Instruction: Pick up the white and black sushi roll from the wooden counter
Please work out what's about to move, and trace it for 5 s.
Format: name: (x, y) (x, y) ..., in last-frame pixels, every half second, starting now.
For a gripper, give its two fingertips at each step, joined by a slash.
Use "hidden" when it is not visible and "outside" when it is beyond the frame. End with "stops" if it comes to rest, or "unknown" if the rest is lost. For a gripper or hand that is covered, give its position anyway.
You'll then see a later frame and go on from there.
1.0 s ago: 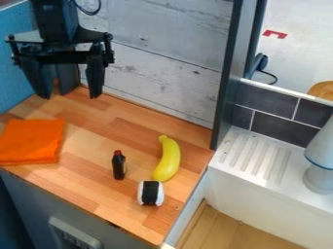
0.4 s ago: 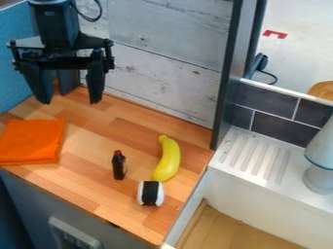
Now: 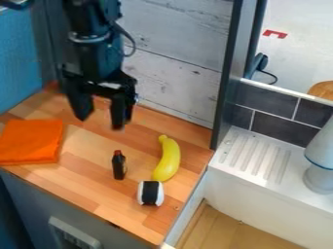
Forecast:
white and black sushi roll: (150, 193) (150, 193) (150, 193) (150, 193) (151, 193) (151, 192) (159, 138) (135, 96) (112, 97) (101, 103) (89, 109)
black robot gripper: (83, 121)/(117, 130) (119, 135)/(134, 159) (152, 159)/(156, 189) (151, 173)/(154, 202) (150, 183)/(152, 208) (150, 187)/(151, 204) (157, 135)/(160, 149) (132, 95)/(138, 107) (110, 95)/(116, 107) (98, 101)/(106, 113) (86, 106)/(95, 119)

